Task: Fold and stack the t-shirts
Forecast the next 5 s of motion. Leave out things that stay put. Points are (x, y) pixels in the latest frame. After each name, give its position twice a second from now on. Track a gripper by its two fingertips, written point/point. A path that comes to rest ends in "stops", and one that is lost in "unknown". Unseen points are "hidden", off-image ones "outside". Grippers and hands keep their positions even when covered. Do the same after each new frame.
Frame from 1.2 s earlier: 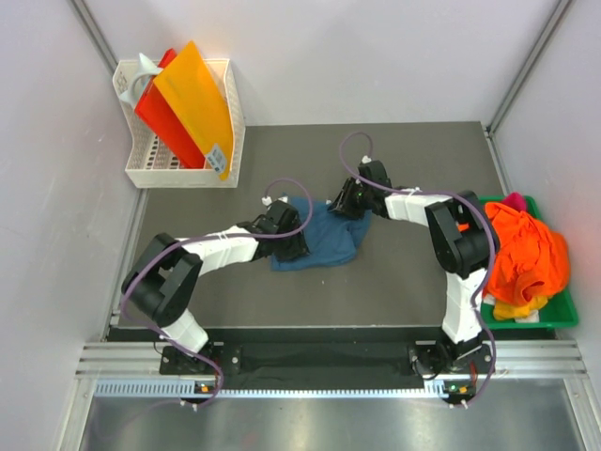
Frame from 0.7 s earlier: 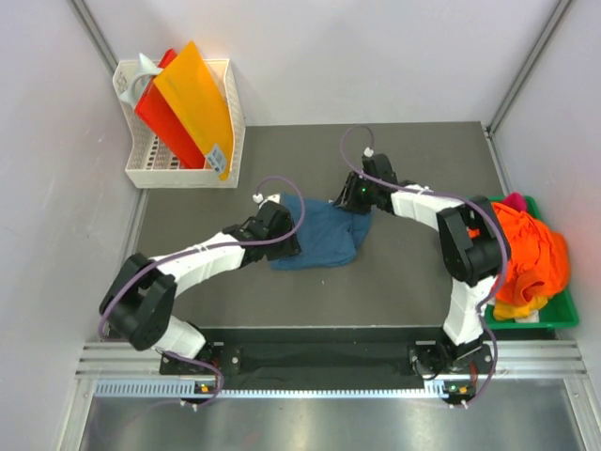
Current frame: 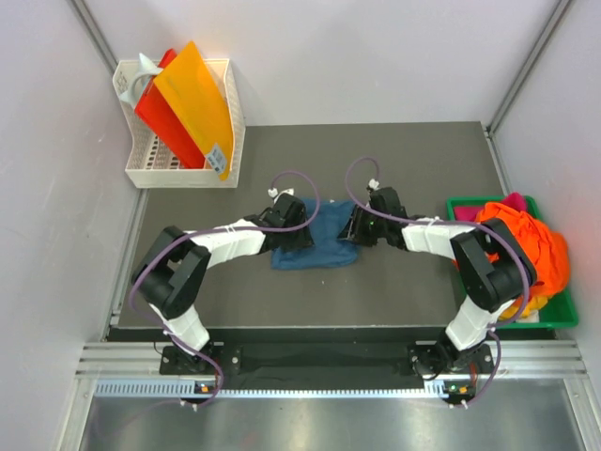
folded blue t-shirt: (319, 234) (319, 234) (319, 234) (319, 234) (319, 234) (320, 234) (318, 234) (299, 239) (264, 239) (238, 238) (221, 233)
robot's left gripper: (302, 247)/(313, 245) (295, 246)/(309, 243) (265, 220)/(283, 215) (263, 233)/(283, 228) (266, 240)/(288, 235) (271, 240)/(287, 235) (285, 237)/(285, 237) (261, 229)/(261, 229) (225, 236)/(225, 236) (201, 238)/(201, 238) (180, 239)/(180, 239)
robot's right gripper: (339, 238)/(346, 240) (339, 235)/(347, 238) (346, 186)/(360, 188) (354, 206)/(370, 207) (354, 205)/(371, 206) (356, 205)/(372, 206) (357, 205)/(373, 206) (358, 210)/(375, 211) (357, 213)/(373, 215) (356, 219)/(372, 221) (356, 220)/(372, 221)

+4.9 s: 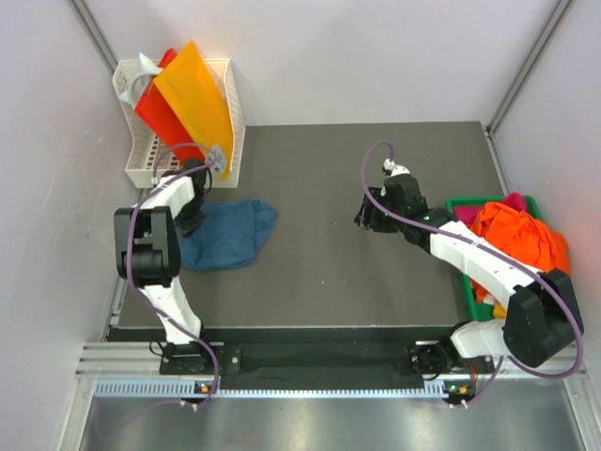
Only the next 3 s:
folded blue t-shirt: (224, 234) (210, 231) (207, 228) (201, 227) stops
robot's left gripper: (186, 237)/(186, 237) (173, 234)/(173, 234) (169, 229)/(169, 229) (164, 232)/(164, 232) (177, 201)/(202, 182) (264, 233)/(295, 230) (276, 259)/(309, 264)
robot's right gripper: (356, 220)/(371, 221) (356, 220)/(372, 221) (358, 223)/(374, 224) (359, 223)/(374, 224) (355, 225)/(371, 226) (350, 230)/(366, 231) (372, 218)/(390, 219)

